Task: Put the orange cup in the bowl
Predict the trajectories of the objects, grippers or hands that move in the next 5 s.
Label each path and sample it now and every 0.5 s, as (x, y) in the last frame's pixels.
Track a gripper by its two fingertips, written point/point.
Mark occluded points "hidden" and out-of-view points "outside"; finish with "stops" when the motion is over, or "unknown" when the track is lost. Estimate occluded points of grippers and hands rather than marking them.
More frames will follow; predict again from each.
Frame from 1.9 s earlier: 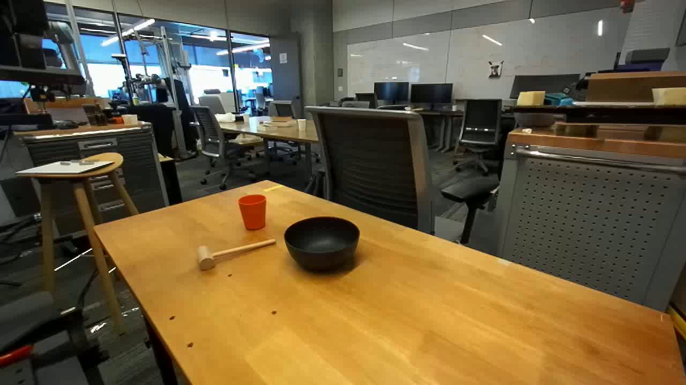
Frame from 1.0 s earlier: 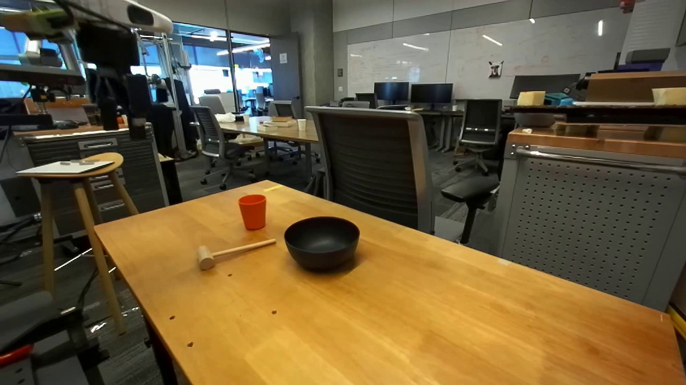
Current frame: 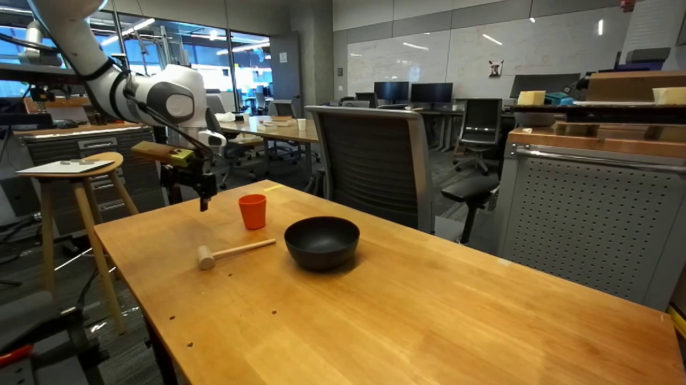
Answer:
orange cup: (253, 212) (253, 212) (253, 212) (253, 212) (253, 212) (253, 212) (250, 213) (245, 216) (243, 215) (238, 210) (222, 197)
gripper: (203, 211)/(176, 204) (215, 183)/(188, 183) (262, 161)/(239, 167) (279, 173)/(260, 179) (264, 188)/(248, 189) (275, 197)/(260, 197) (256, 222)/(245, 215) (238, 229)/(231, 223) (235, 227)/(234, 227) (235, 220)/(234, 220) (217, 204)/(216, 204)

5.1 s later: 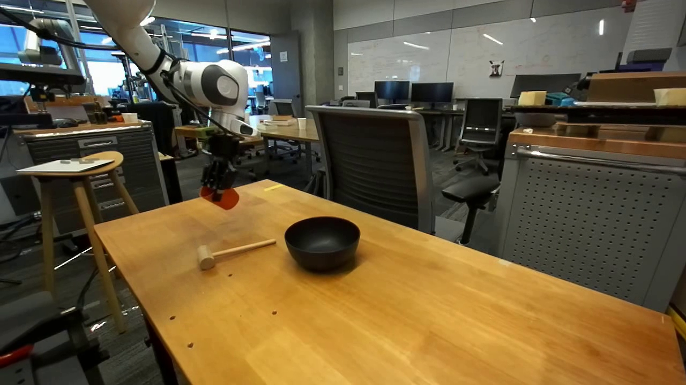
orange cup: (220, 196) (243, 166) (259, 139) (277, 134) (299, 154) (319, 189) (320, 224) (304, 237) (298, 236) stops
black bowl: (322, 243) (322, 243) (322, 243) (322, 243) (322, 243) (322, 243) (322, 243) (315, 245) (307, 244) stops
gripper: (218, 203)/(217, 202) (234, 181)/(233, 181) (256, 136)/(256, 136) (259, 130)/(259, 130) (278, 157)/(279, 156) (306, 192)/(307, 191) (298, 223)/(299, 222) (279, 243)/(285, 239) (258, 232)/(271, 217) (243, 216)/(246, 202) (204, 166)/(195, 161)

